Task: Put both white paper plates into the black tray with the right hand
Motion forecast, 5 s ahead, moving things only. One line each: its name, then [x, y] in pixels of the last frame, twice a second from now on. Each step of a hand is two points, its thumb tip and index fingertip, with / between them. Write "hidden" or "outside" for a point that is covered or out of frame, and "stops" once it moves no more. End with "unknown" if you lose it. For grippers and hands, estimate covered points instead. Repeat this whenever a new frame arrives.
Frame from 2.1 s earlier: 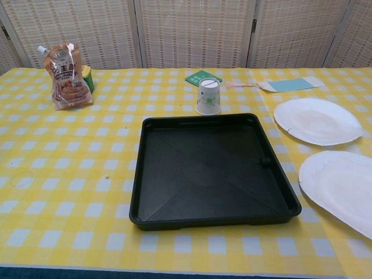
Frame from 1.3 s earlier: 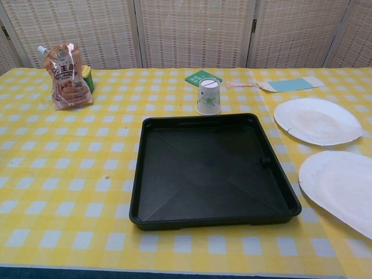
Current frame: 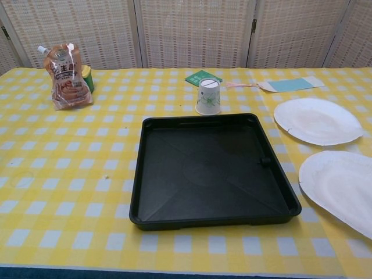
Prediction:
white paper plate: [360, 195] [360, 195] [360, 193] [363, 182] [363, 144] [317, 117] [241, 132] [213, 146] [202, 149] [204, 158] [204, 158]
right robot hand: outside outside outside outside outside outside [273, 153]/[279, 148] [242, 166]/[235, 149] [242, 176]/[203, 131] [245, 184]/[201, 135] [295, 156]/[264, 111]

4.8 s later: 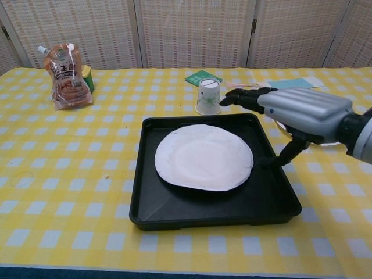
white paper plate: [318, 121] [318, 121] [318, 121] [318, 121] [318, 121] [314, 114] [301, 86] [252, 90] [208, 106] [202, 111] [205, 125]
right robot hand: [260, 163]/[220, 105] [342, 146]/[325, 120] [368, 148]/[356, 128] [355, 146]/[347, 133] [342, 143]/[338, 136] [334, 126]/[333, 123] [332, 79]/[330, 75] [283, 71]/[280, 68] [232, 87]/[229, 83] [219, 97]/[216, 93] [240, 126]/[220, 109]

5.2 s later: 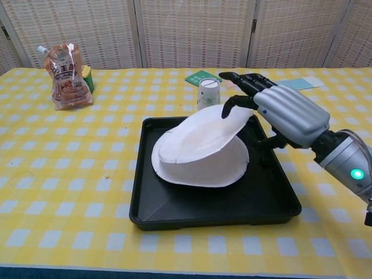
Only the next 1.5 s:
white paper plate: [205, 134] [196, 158] stops
right robot hand: [255, 144]/[223, 117] [256, 161]/[222, 110] [341, 130]/[314, 70] outside

